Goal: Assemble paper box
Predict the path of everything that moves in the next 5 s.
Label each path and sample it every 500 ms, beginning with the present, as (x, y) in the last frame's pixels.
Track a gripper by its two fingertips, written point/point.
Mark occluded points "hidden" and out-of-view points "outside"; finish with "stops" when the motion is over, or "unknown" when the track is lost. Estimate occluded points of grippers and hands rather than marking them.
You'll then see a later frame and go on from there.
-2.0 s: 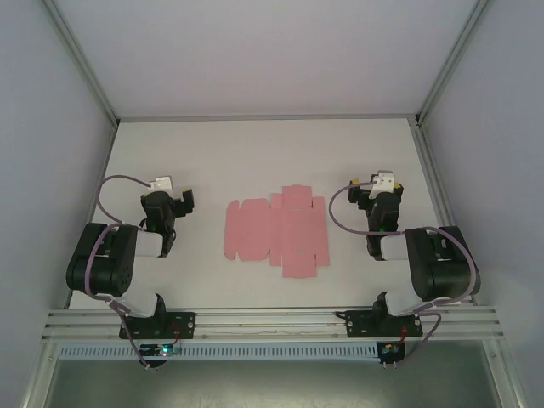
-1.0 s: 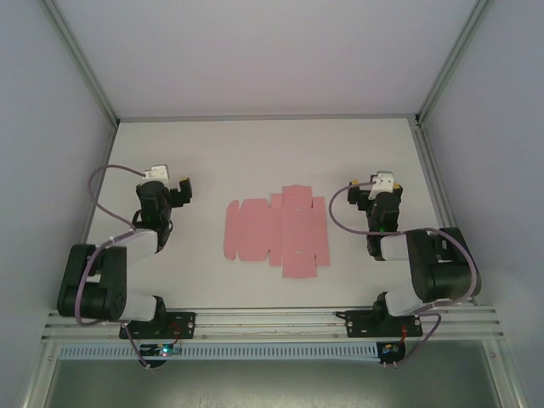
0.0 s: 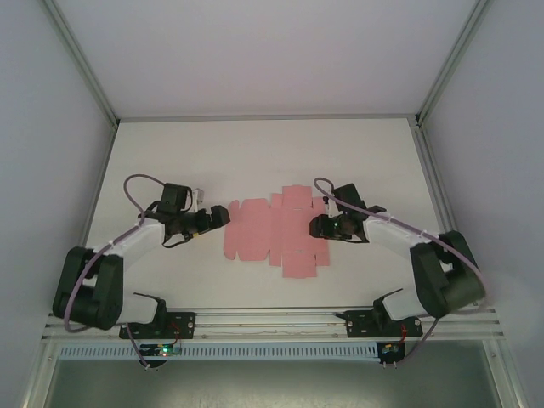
pink paper box: (279, 229) (275, 229) (280, 220) (282, 213) (282, 213) (282, 218) (281, 212) (275, 186) (279, 170) stops
robot's left gripper: (206, 227)/(228, 218) (217, 231)/(235, 221) (236, 226)/(250, 217) (240, 206)/(249, 201) (247, 198)/(257, 196) (245, 199)/(256, 197) (247, 202)/(248, 202) (239, 192)/(239, 193) (233, 181)/(233, 181) stops
robot's right gripper: (312, 229)/(323, 230) (310, 227)/(319, 228) (310, 224)/(319, 224) (309, 223)/(318, 224) (309, 223)/(318, 224) (309, 223)/(318, 224) (314, 224)/(328, 224) (326, 191)/(346, 186) (321, 185)/(331, 175) (324, 180)/(331, 172) (323, 179)/(330, 169)

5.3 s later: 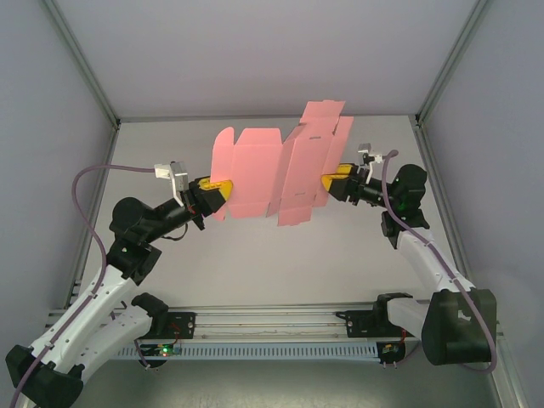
pink paper box: (281, 166) (273, 197) (264, 232) (264, 247) (272, 246) (271, 245) (269, 244) (266, 239) (267, 235) (268, 232) (269, 228)
robot's left gripper: (228, 181)/(229, 182) (208, 170)/(219, 176) (158, 198)/(187, 193) (165, 189)/(197, 182) (200, 178)/(228, 177) (223, 185)/(245, 192) (239, 191)/(259, 203) (235, 177)/(262, 187) (204, 179)/(235, 181) (188, 224)/(214, 217) (217, 219)/(240, 217)
robot's right gripper: (323, 177)/(327, 170) (323, 174)/(323, 174) (295, 230)/(295, 230) (305, 216)/(305, 216) (292, 208)/(292, 207) (290, 208)/(290, 208) (291, 208)/(291, 208) (290, 207)/(290, 207) (291, 206)/(291, 206) (295, 199)/(295, 199) (294, 200)/(294, 200)

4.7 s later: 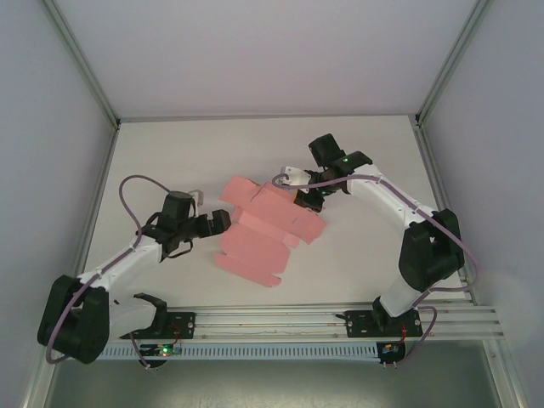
pink paper box: (267, 229) (270, 227) (273, 224) (276, 221) (280, 222) (283, 222) (285, 223) (285, 230) stops
robot's left gripper: (203, 224)/(227, 218) (223, 218)/(247, 217) (203, 209)/(231, 207) (162, 207)/(188, 193) (206, 193)/(222, 187) (231, 200)/(244, 201) (245, 217)/(256, 221) (247, 215)/(258, 219) (254, 218)/(261, 221) (257, 211)/(264, 215) (259, 209)/(265, 212)
robot's right gripper: (294, 199)/(294, 199) (293, 202)/(293, 202) (291, 191)/(291, 191) (287, 186)/(287, 186) (285, 187)/(285, 187) (287, 189)/(287, 188) (289, 191)/(289, 191) (291, 202)/(291, 202) (289, 206)/(289, 206) stops

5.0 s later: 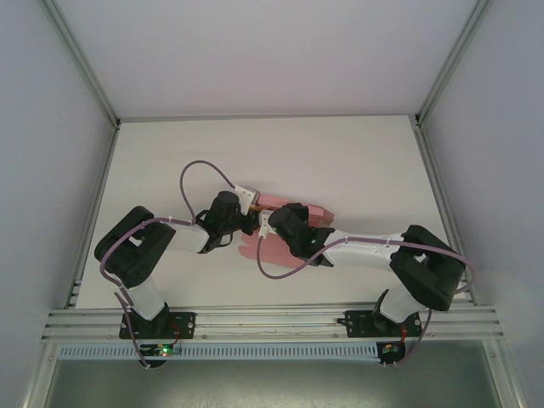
pink paper box: (284, 229) (282, 231) (282, 233) (283, 231) (284, 229) (281, 226) (281, 226) (281, 226) (281, 225) (278, 222) (275, 219)
robot's left gripper: (259, 209)/(265, 212) (255, 213)/(261, 217) (255, 218)/(261, 221) (258, 213)/(264, 216) (261, 208)/(267, 211) (263, 203)/(264, 203) (259, 203)/(262, 204) (239, 201)/(251, 205) (234, 204)/(247, 208) (246, 199)/(257, 203) (256, 196)/(263, 200)
robot's right gripper: (291, 207)/(291, 207) (289, 209)/(289, 209) (289, 213)/(289, 212) (291, 213)/(291, 213) (292, 210)/(292, 210) (291, 210)/(291, 210) (290, 208)/(290, 208) (289, 208)/(289, 208) (290, 207)/(290, 207) (286, 201)/(286, 201) (286, 197)/(286, 197)

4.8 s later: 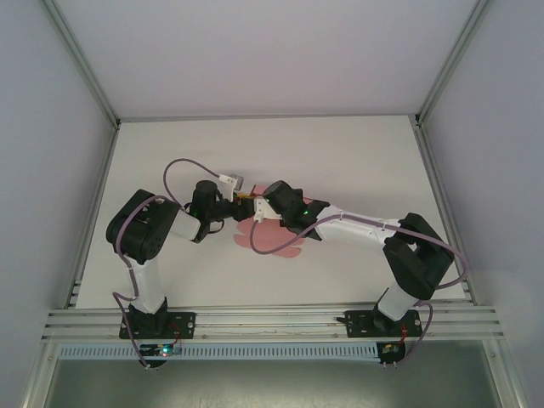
pink paper box: (275, 219) (275, 219) (277, 219) (277, 219) (276, 219) (274, 219) (274, 219) (274, 216) (271, 228) (274, 233) (281, 223)
robot's left gripper: (254, 197)/(262, 200) (250, 190)/(263, 198) (234, 196)/(251, 202) (242, 192)/(256, 198) (237, 196)/(257, 204) (230, 187)/(252, 193) (227, 179)/(249, 184) (236, 181)/(256, 186) (237, 177)/(257, 180) (213, 179)/(237, 179) (203, 186)/(223, 181)
robot's right gripper: (285, 199)/(285, 199) (286, 197)/(286, 197) (285, 196)/(285, 196) (284, 199)/(284, 199) (283, 200)/(283, 200) (282, 202)/(282, 202) (284, 203)/(284, 203) (285, 190)/(285, 190) (284, 199)/(284, 198) (283, 197)/(283, 197) (287, 185)/(287, 185)

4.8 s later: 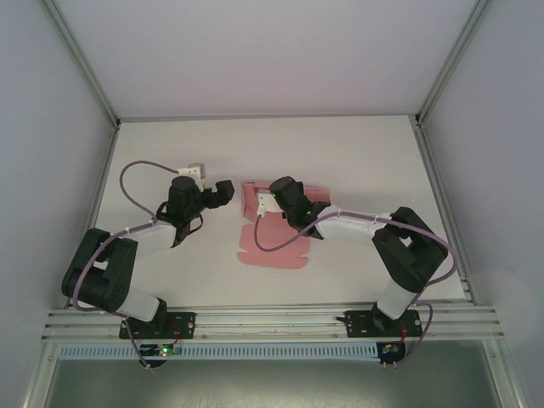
pink paper box: (280, 223) (283, 224) (285, 226) (287, 227) (286, 230) (286, 232) (282, 234) (279, 233) (277, 232) (276, 237) (275, 243)
robot's left gripper: (205, 185)/(229, 181) (221, 189)/(236, 187) (241, 195)/(250, 197) (246, 200)/(255, 205) (249, 204)/(258, 209) (256, 212)/(263, 218) (256, 210)/(264, 215) (260, 203)/(267, 207) (262, 201)/(264, 202) (268, 204)/(269, 205) (271, 211)/(272, 211)
robot's right gripper: (287, 187)/(287, 187) (288, 186)/(288, 186) (288, 197)/(288, 196) (289, 198)/(289, 198) (290, 199)/(290, 199) (290, 201)/(290, 201) (288, 207)/(288, 207) (287, 212)/(287, 211) (286, 211)/(286, 210) (284, 195)/(309, 168) (287, 193)/(306, 183)

